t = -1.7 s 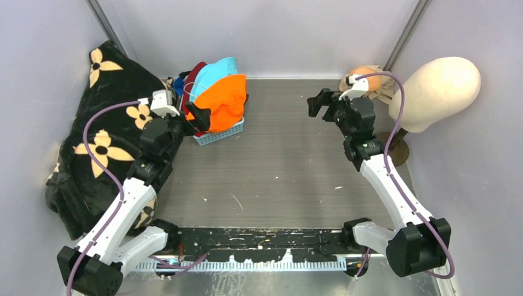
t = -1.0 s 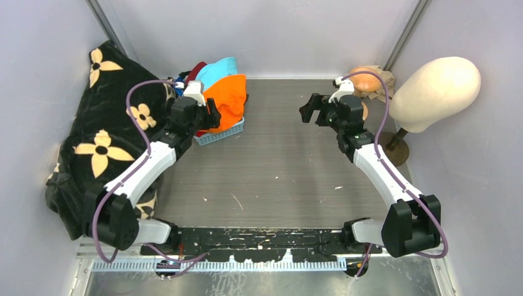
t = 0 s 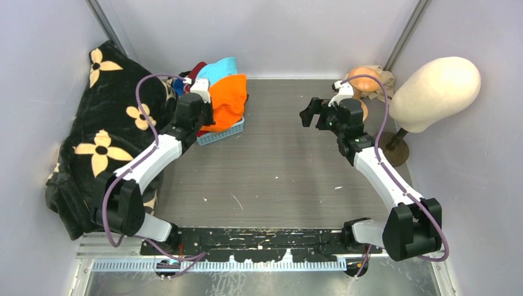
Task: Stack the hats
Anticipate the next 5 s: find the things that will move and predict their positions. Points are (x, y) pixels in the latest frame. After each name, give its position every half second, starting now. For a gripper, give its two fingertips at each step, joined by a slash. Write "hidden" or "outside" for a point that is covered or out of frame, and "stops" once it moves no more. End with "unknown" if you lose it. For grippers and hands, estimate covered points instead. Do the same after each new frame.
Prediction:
orange bucket hat: (220, 103) (217, 96) (215, 91) (214, 87) (214, 83) (216, 81) (216, 81) (215, 83) (217, 78) (237, 65) (270, 50)
wooden hat stand: (360, 94) (360, 94) (360, 94) (360, 94) (359, 94) (358, 93) (346, 91) (314, 88) (288, 87) stops
robot's left gripper: (212, 111)/(212, 111) (202, 73)/(203, 73) (207, 77)/(208, 77) (208, 68)/(208, 68) (205, 64)/(206, 64) (205, 61)/(206, 61) (207, 63)/(208, 63) (203, 66)/(204, 66) (203, 63)/(204, 63) (227, 46)/(228, 46) (261, 24)/(262, 24)
robot's right gripper: (302, 113)/(323, 113) (307, 114)/(328, 117) (325, 112)/(346, 121) (335, 103)/(354, 112) (342, 95)/(361, 104) (355, 88)/(373, 99) (335, 82)/(354, 89) (295, 83)/(315, 85) (270, 85)/(290, 84) (295, 90)/(319, 92) (315, 88)/(341, 94)

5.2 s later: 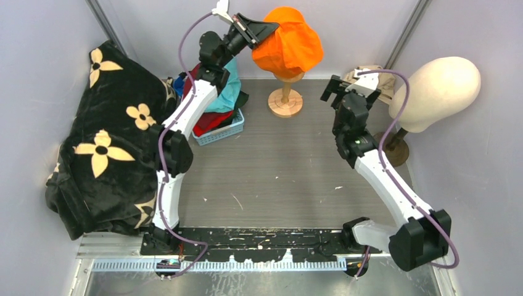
orange bucket hat: (288, 44) (291, 62) (280, 70) (283, 79) (284, 84) stops
light blue bucket hat: (216, 86) (216, 86) (216, 86) (216, 86) (216, 86) (216, 86) (216, 86) (216, 86) (216, 86) (233, 75) (257, 63)
robot's left gripper: (277, 24)/(277, 23) (280, 41)/(280, 41) (267, 40)/(267, 35) (255, 48)/(256, 39) (223, 48)/(234, 43) (222, 94)/(234, 94) (225, 96)/(236, 96) (224, 96)/(235, 97) (227, 94)/(228, 94) (236, 58)/(236, 58) (259, 47)/(260, 47)
robot's right gripper: (333, 83)/(360, 91) (339, 84)/(367, 93) (338, 85)/(366, 93) (333, 88)/(361, 94) (319, 93)/(345, 96) (316, 97)/(342, 99) (317, 98)/(343, 100) (318, 98)/(344, 101) (317, 99)/(343, 101) (315, 100)/(341, 102) (313, 98)/(338, 100)

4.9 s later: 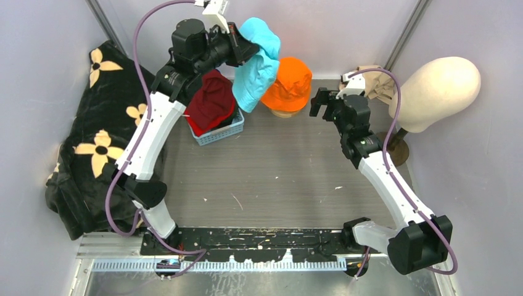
light blue bucket hat: (257, 63) (255, 61) (257, 56) (257, 47) (257, 44) (263, 45) (268, 46) (274, 50) stops
robot's left gripper: (257, 46)/(257, 46) (248, 38)/(248, 38) (252, 34)/(252, 33) (252, 23)/(252, 23) (251, 19)/(251, 19) (250, 20)/(250, 20) (247, 33)/(247, 33) (257, 41)/(257, 40) (262, 54)/(263, 53) (255, 55)/(255, 54) (251, 47)/(252, 47)
robot's right gripper: (314, 99)/(339, 101) (296, 88)/(312, 90) (278, 72)/(284, 76) (267, 66)/(264, 72) (262, 63)/(258, 67) (261, 66)/(260, 66) (278, 64)/(278, 64) (295, 69)/(295, 69) (308, 66)/(308, 66) (303, 60)/(303, 60) (297, 62)/(298, 62)

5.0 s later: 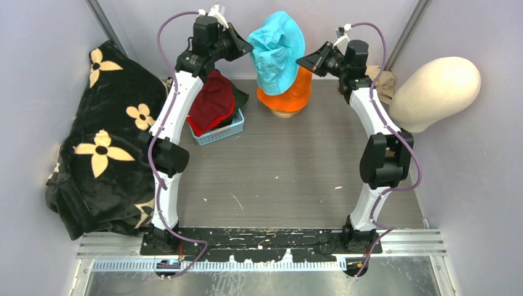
light blue bucket hat: (277, 52) (289, 58) (295, 63) (296, 68) (296, 73) (296, 75) (296, 75) (296, 75) (296, 75) (294, 76) (289, 78)
robot's left gripper: (251, 47)/(252, 47) (257, 54)/(260, 53) (253, 58)/(260, 55) (250, 66)/(257, 63) (255, 62)/(262, 59) (263, 71)/(268, 67) (268, 65)/(272, 61) (269, 66)/(274, 63) (272, 71)/(276, 67) (270, 72)/(270, 71) (259, 78)/(260, 77)
robot's right gripper: (297, 62)/(297, 62) (311, 66)/(311, 66) (318, 71)/(318, 71) (317, 84)/(317, 85) (313, 91)/(313, 91) stops

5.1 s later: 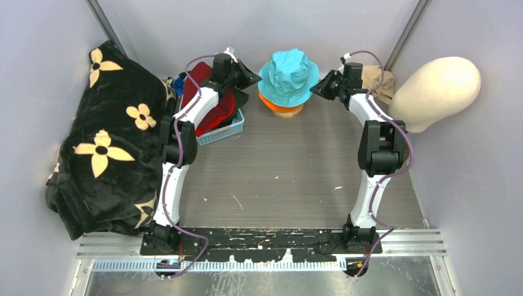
dark red bucket hat: (208, 97) (208, 97) (208, 97) (208, 97) (208, 97) (208, 97) (209, 97) (226, 84) (260, 59) (293, 53) (308, 50)
robot's left gripper: (259, 78)/(259, 78) (257, 83)/(258, 83) (248, 88)/(253, 85) (230, 65)/(238, 62) (206, 87)/(216, 86) (200, 88)/(210, 87) (206, 88)/(207, 88) (230, 62)/(231, 62) (256, 35)/(257, 34) (289, 26)/(289, 26) (300, 24)/(300, 24)
robot's right gripper: (311, 90)/(312, 90) (307, 98)/(308, 98) (307, 95)/(314, 99) (314, 81)/(325, 86) (303, 96)/(315, 98) (303, 98)/(315, 100) (303, 98)/(315, 100) (304, 101)/(316, 102) (323, 93)/(336, 96) (333, 92)/(348, 96) (333, 93)/(348, 97)

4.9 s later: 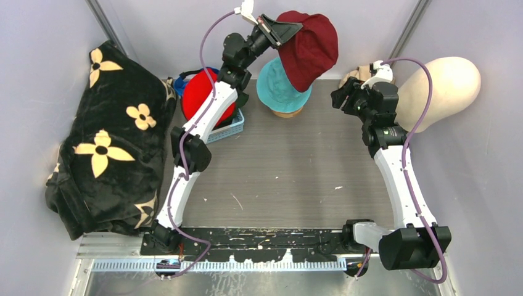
dark red bucket hat: (308, 49) (307, 62) (293, 70) (286, 73) stops
robot's left gripper: (300, 24)/(300, 24) (301, 36)/(301, 36) (282, 52)/(283, 52) (267, 51)/(268, 49) (246, 62)/(249, 55) (251, 66)/(253, 59) (252, 78)/(255, 69) (257, 84)/(259, 76) (261, 81)/(263, 73) (261, 71)/(261, 71) (259, 77)/(259, 76)
robot's right gripper: (333, 93)/(348, 97) (333, 93)/(348, 97) (332, 94)/(347, 98) (323, 96)/(337, 100) (314, 85)/(326, 90) (313, 78)/(322, 86) (308, 82)/(314, 90) (311, 79)/(315, 87) (313, 80)/(317, 88) stops

